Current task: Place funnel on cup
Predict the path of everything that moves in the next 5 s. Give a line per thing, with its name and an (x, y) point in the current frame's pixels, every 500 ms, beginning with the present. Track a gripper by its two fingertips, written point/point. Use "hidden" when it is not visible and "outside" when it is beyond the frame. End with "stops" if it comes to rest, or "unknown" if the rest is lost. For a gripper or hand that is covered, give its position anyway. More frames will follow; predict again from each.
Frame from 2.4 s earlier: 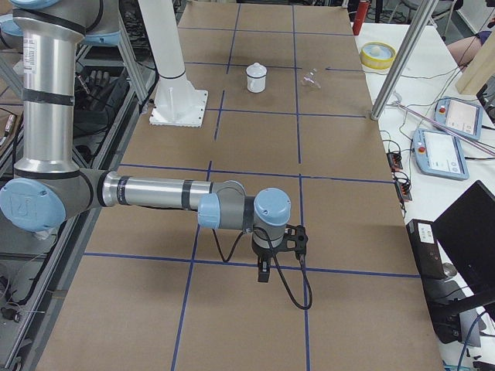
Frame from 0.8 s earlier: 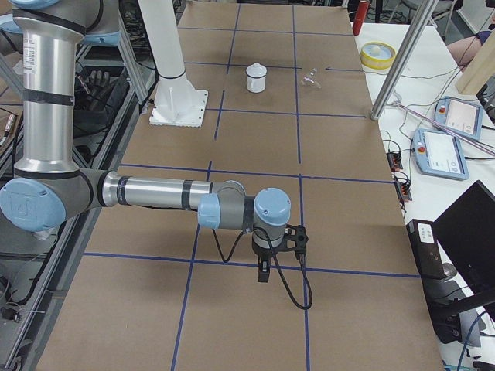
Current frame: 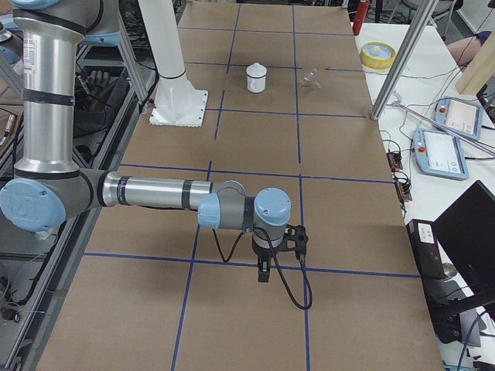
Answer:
white lid with knob: (256, 69) (256, 69) (256, 69) (256, 69) (256, 69) (256, 69) (257, 66) (258, 57) (259, 49) (257, 50) (253, 57)
robot's left gripper: outside/(280, 5) (272, 26)/(277, 32) (263, 50)/(268, 58) (256, 61)/(261, 70) (253, 65)/(257, 72) (253, 65)/(257, 72) (254, 66)/(256, 70) (254, 64)/(256, 67) (260, 47)/(262, 50) (254, 42)/(256, 45) (254, 55)/(256, 58)

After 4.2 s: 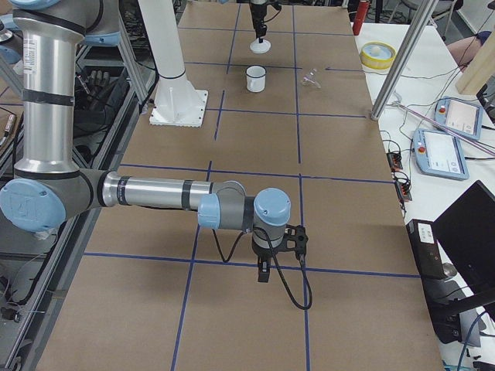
white lid with knob: (260, 46) (256, 53) (251, 61) (247, 68) stops
robot's left gripper: (257, 43)/(259, 45) (254, 47)/(256, 50) (252, 59)/(254, 62) (245, 66)/(247, 69) (245, 67)/(246, 70) (245, 67)/(247, 70) (245, 67)/(247, 70) (248, 59)/(253, 67) (265, 43)/(272, 49) (284, 48)/(295, 50) (305, 58)/(318, 53)

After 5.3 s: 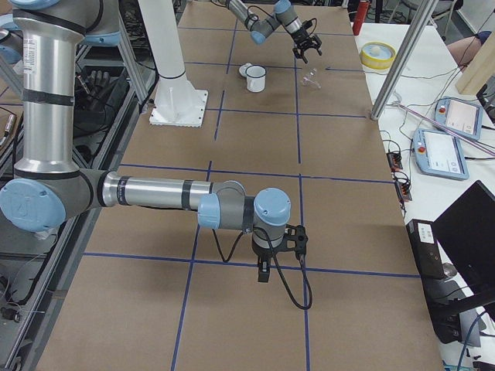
clear funnel: (311, 79) (311, 79) (311, 79) (311, 79) (311, 79) (311, 79) (311, 78) (311, 71) (303, 58) (284, 49) (266, 53)
robot's left gripper: (306, 65)/(319, 58) (306, 70)/(319, 62) (309, 73)/(321, 66) (312, 74)/(322, 68) (315, 73)/(320, 70) (315, 74)/(319, 71) (316, 74)/(317, 73) (318, 68)/(319, 68) (310, 54)/(311, 54) (289, 52)/(289, 52) (271, 60)/(271, 61)

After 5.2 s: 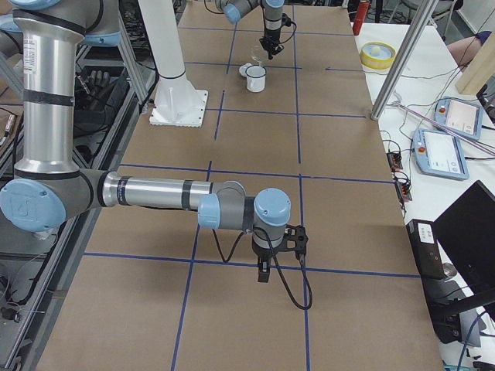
clear funnel: (258, 55) (253, 59) (252, 63) (252, 66) (253, 68) stops
robot's left gripper: (268, 62)/(269, 62) (262, 69)/(263, 69) (259, 71)/(260, 72) (260, 73)/(261, 73) (261, 74)/(261, 75) (261, 75)/(262, 76) (262, 76)/(262, 77) (262, 76)/(262, 77) (262, 77)/(262, 77) (262, 77)/(262, 77) (259, 72)/(266, 80)

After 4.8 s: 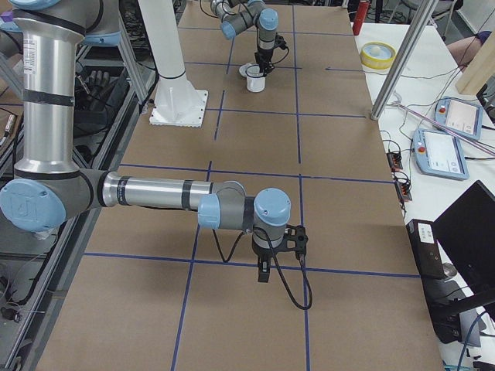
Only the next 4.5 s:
robot's left gripper: (260, 75)/(264, 79) (260, 67)/(268, 77) (273, 42)/(278, 52) (291, 8)/(292, 17) outside outside outside outside stops

